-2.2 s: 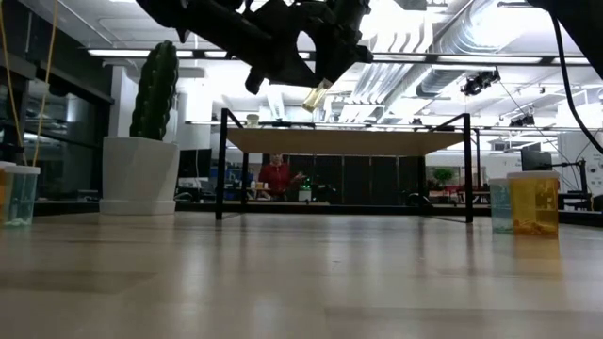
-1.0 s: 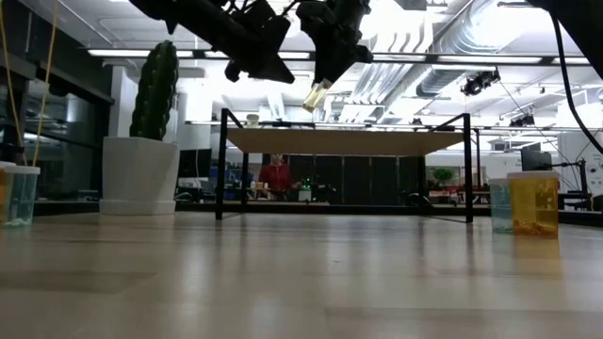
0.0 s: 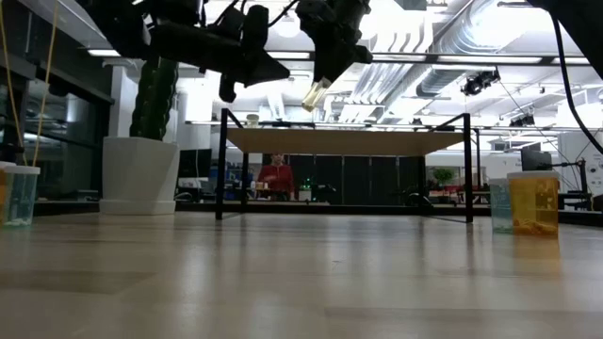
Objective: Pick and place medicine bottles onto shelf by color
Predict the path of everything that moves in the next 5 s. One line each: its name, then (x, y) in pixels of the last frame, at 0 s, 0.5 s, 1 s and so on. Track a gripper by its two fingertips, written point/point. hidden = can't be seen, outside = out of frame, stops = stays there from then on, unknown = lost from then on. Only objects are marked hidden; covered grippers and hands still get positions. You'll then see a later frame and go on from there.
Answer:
pale yellow medicine bottle: (316, 94) (311, 92) (307, 89) (307, 89) (307, 89) (307, 88) (307, 88) (307, 87) (307, 85) (304, 86) (274, 81)
robot's left gripper: (289, 74)/(289, 74) (290, 75)/(290, 75) (302, 84)/(302, 84) (301, 89)/(301, 89) (300, 93)/(300, 93) (301, 95)/(301, 95) (301, 96)/(301, 96) (303, 93)/(303, 93) (303, 93)/(303, 93) (272, 82)/(272, 82) outside
robot's right gripper: (318, 83)/(324, 87) (313, 81)/(320, 86) (311, 80)/(317, 84) (310, 79)/(316, 84) (309, 79)/(316, 84) (308, 79)/(315, 84) (303, 77)/(310, 82) (298, 75)/(305, 80) (296, 74)/(303, 79) (300, 79)/(306, 82) (262, 73)/(267, 77)

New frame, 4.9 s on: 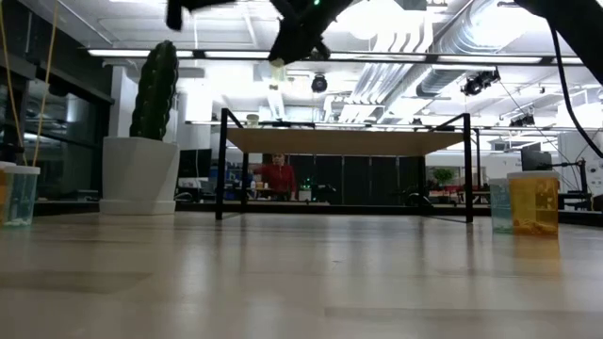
pale yellow medicine bottle: (278, 74) (260, 108) (253, 121) stops
robot's right gripper: (267, 63)/(272, 67) (252, 102)/(259, 105) (246, 112)/(252, 114) (243, 110)/(249, 112) (244, 111)/(250, 113) (244, 111)/(250, 113) (242, 111)/(252, 113) (242, 110)/(253, 113) (239, 92)/(249, 96) (266, 91)/(273, 93) (266, 122)/(266, 123)

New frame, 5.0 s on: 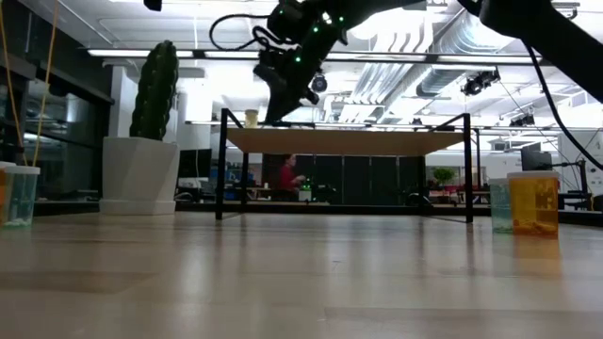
robot's right gripper: (266, 122)/(266, 123) (254, 113)/(255, 113) (279, 120)/(279, 120) (305, 58)/(305, 58) (365, 31)/(365, 31) outside outside outside outside outside/(601, 17) (579, 120)/(599, 127)

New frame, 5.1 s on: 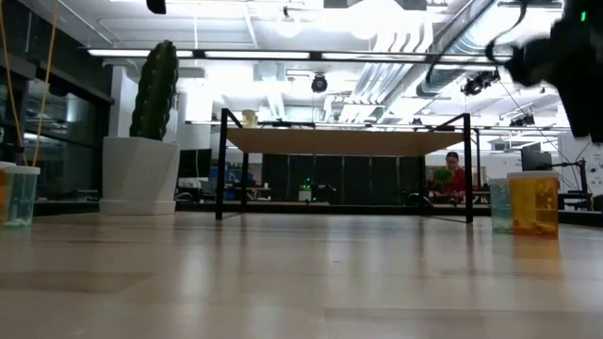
orange medicine bottle: (533, 203) (529, 203) (522, 203) stops
robot's right gripper: (586, 145)/outside (557, 182)/(558, 183) (521, 168)/(521, 168) (499, 104)/(499, 104) (504, 102)/(506, 109) (524, 119)/(514, 133) (538, 143)/(511, 147) (549, 170)/(517, 174) (546, 180)/(518, 181) (548, 191)/(521, 191) (545, 191)/(519, 191)

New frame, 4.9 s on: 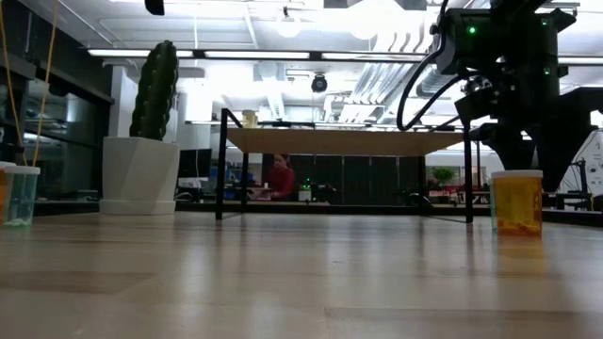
pale yellow medicine bottle: hidden hidden hidden hidden hidden hidden hidden (509, 147) (456, 134) (368, 114) (280, 93)
teal medicine bottle: (503, 205) (503, 205) (503, 205) (503, 205) (503, 205) (503, 205) (503, 205) (500, 205) (488, 208) (471, 213) (455, 218)
robot's left gripper: outside outside outside outside outside outside outside outside outside outside (239, 37)/(239, 37)
robot's right gripper: (548, 191)/(521, 191) (543, 191)/(517, 191) (539, 191)/(515, 191) (542, 191)/(517, 191) (541, 185)/(516, 185) (533, 184)/(508, 185) (527, 185)/(513, 185) (527, 168)/(513, 169) (396, 14)/(394, 21) (298, 25)/(299, 28) (267, 73)/(270, 75)

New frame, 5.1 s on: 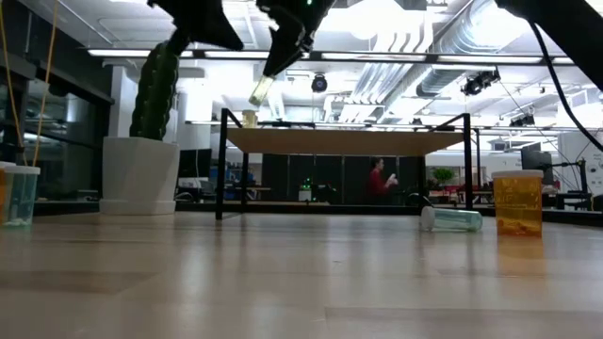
pale yellow medicine bottle: (262, 89) (260, 93) (256, 90) (258, 91) (260, 92) (255, 94) (248, 107) (247, 117) stops
robot's left gripper: (243, 49)/(243, 49) (259, 76)/(259, 76) (251, 70)/(251, 70) (252, 80)/(252, 80) (257, 80)/(257, 80) (206, 23)/(206, 23) outside (194, 2)/(194, 2) stops
robot's right gripper: (266, 78)/(270, 79) (262, 78)/(266, 80) (262, 78)/(266, 80) (261, 77)/(264, 79) (259, 75)/(263, 77) (251, 69)/(256, 72) (240, 100)/(245, 102) (243, 103)/(248, 105) stops

